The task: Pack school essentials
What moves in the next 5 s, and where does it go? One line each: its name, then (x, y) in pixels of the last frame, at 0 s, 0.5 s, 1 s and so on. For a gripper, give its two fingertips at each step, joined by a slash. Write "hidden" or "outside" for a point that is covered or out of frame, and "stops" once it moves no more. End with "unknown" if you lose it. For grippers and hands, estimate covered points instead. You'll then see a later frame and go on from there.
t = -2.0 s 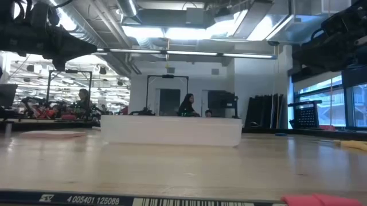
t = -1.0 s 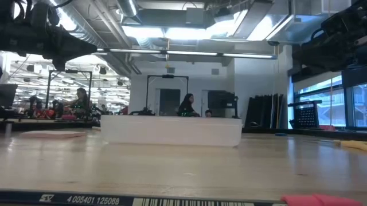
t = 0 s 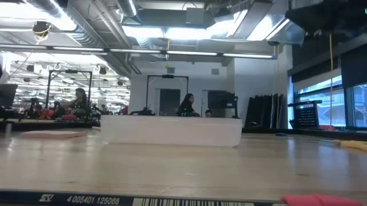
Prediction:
robot's left gripper: outside (75, 2)/(75, 2) (43, 8)/(43, 8) (43, 4)/(43, 4) (43, 4)/(43, 4) (50, 3)/(50, 3) (56, 11)/(54, 6) (60, 21)/outside (55, 52)/(49, 34) (65, 92)/(50, 85) (69, 115)/(49, 115)
robot's right gripper: (286, 12)/(285, 13) outside (269, 5)/(268, 7) (269, 2)/(268, 4) stops

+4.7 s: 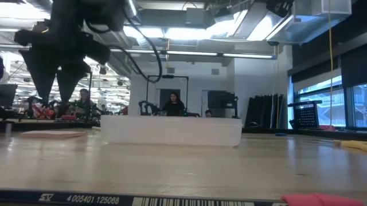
pink packet: (53, 134) (53, 134) (53, 134) (54, 134) (56, 134) (56, 134) (56, 134) (56, 134) (56, 133) (57, 129) (67, 112)
robot's left gripper: (65, 102)/(44, 99) (67, 120)/(46, 120) (69, 128)/(46, 130) (73, 130)/(52, 133) (74, 129)/(55, 133) (74, 134)/(54, 139) (74, 135)/(55, 140) (74, 135)/(55, 141) (74, 135)/(55, 141) (73, 135)/(58, 139) (77, 114)/(68, 114)

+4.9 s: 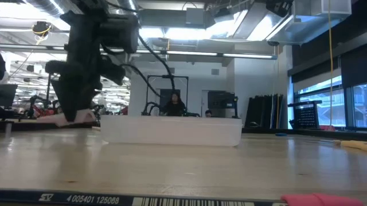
pink packet: (67, 118) (73, 87) (111, 67) (134, 76) (139, 100) (138, 108) (137, 115) (136, 120) (136, 126) (136, 130) (136, 130)
translucent plastic container: (171, 130) (171, 130) (171, 130) (171, 130) (171, 130) (171, 130) (164, 130) stops
robot's left gripper: (81, 119)/(71, 121) (85, 89)/(78, 82) (123, 69)/(122, 56) (150, 76)/(149, 62) (150, 103)/(149, 98) (150, 109)/(146, 106) (148, 116)/(143, 116) (147, 118)/(142, 118) (148, 116)/(143, 116) (125, 87)/(125, 77) (20, 53)/(32, 36)
robot's right gripper: (268, 1)/(267, 3) (268, 1)/(267, 3) (268, 1)/(267, 3) outside (255, 4)/(255, 5) stops

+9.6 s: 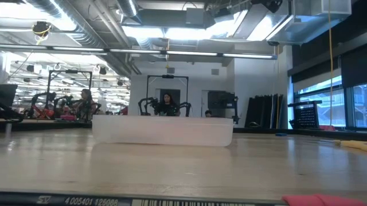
yellow and green crayon box: hidden hidden hidden hidden hidden hidden hidden (40, 57) (100, 72) (138, 86) (141, 109)
robot's left gripper: outside outside outside outside outside outside outside (44, 70)/(13, 63) (127, 70)/(111, 65) (152, 89)/(139, 89) (148, 115)/(134, 120)

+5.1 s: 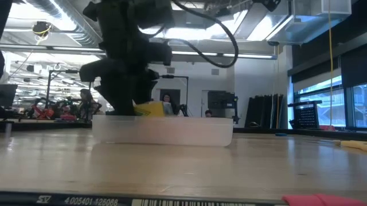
yellow and green crayon box: (139, 114) (139, 117) (139, 119) (138, 123) stops
robot's left gripper: (148, 118)/(133, 124) (148, 121)/(134, 128) (148, 121)/(134, 128) (150, 123)/(133, 131) (154, 99)/(144, 101) (141, 51)/(134, 35) (113, 19)/outside (108, 15)/outside (109, 15)/outside (111, 15)/outside (111, 15)/outside
robot's right gripper: outside/(253, 0) outside/(253, 0) outside/(253, 0) outside/(253, 0) outside/(253, 0) outside outside outside (352, 2)/(352, 2) outside outside

